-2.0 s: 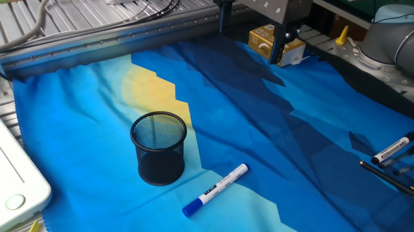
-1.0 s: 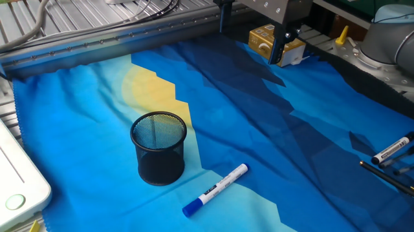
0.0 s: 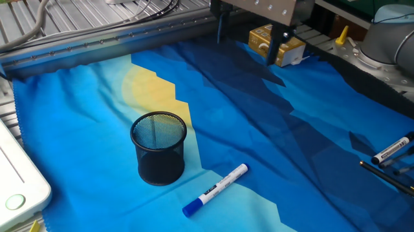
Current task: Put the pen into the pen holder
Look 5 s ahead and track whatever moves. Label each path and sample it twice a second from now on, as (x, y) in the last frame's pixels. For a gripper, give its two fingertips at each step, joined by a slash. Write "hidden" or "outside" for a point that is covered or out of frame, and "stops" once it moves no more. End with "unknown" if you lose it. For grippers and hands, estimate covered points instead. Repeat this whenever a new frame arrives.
gripper: (256, 52)/(233, 42) (241, 40)/(217, 29) (226, 51)/(200, 39) (239, 71)/(212, 59) (251, 89)/(226, 76) (260, 88)/(235, 75) (270, 92)/(243, 80) (277, 99)/(250, 87) (274, 112)/(248, 99) (260, 140)/(236, 125) (252, 157)/(230, 141)

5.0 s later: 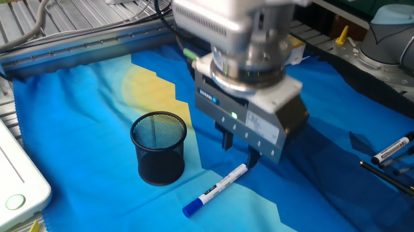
gripper: (252, 158)/(230, 142) (249, 167)/(229, 151) (247, 173)/(228, 156) (249, 178)/(230, 162) (250, 179)/(231, 163) (250, 181)/(231, 165) (250, 182)/(231, 167) (245, 178)/(236, 170) (242, 176)/(239, 173) (241, 176)/(238, 173) (238, 169)/(236, 167)

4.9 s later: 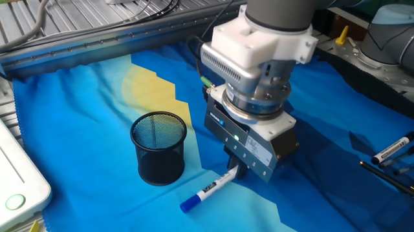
white marker with blue cap: (213, 187) (212, 173) (215, 152) (220, 130) (220, 110) (219, 92) (215, 89) (212, 93) (205, 96) (200, 100) (199, 102)
gripper: (239, 172)/(237, 169) (238, 160)/(235, 157) (242, 140)/(239, 137) (248, 116)/(245, 114) (249, 90)/(246, 88) (247, 73)/(244, 71) (245, 69)/(243, 67) (245, 71)/(242, 69) (234, 76)/(232, 73) (228, 81)/(225, 79) (228, 82)/(225, 80)

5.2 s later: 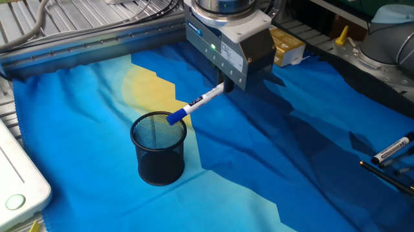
white marker with blue cap: (199, 102) (193, 103) (190, 104) (188, 105) (184, 105) (180, 105) (185, 106) (191, 108) (192, 108) (186, 107) (181, 111)
gripper: (228, 82)/(225, 80) (223, 83)/(221, 81) (215, 91)/(213, 89) (213, 93)/(211, 90) (216, 87)/(214, 85) (209, 84)/(207, 81) (213, 84)/(211, 82) (223, 83)/(220, 81) (221, 80)/(218, 78) (208, 79)/(206, 77) (207, 86)/(204, 84)

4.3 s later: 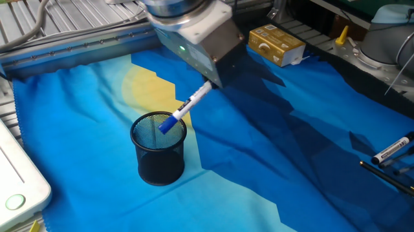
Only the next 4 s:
white marker with blue cap: (188, 105) (183, 109) (178, 114) (172, 119) (167, 130) (162, 139) stops
gripper: (217, 77)/(214, 75) (206, 82)/(203, 80) (206, 87)/(203, 85) (200, 88)/(198, 86) (200, 94)/(192, 88) (209, 107)/(182, 89) (207, 99)/(184, 84) (197, 90)/(179, 74) (175, 90)/(173, 87)

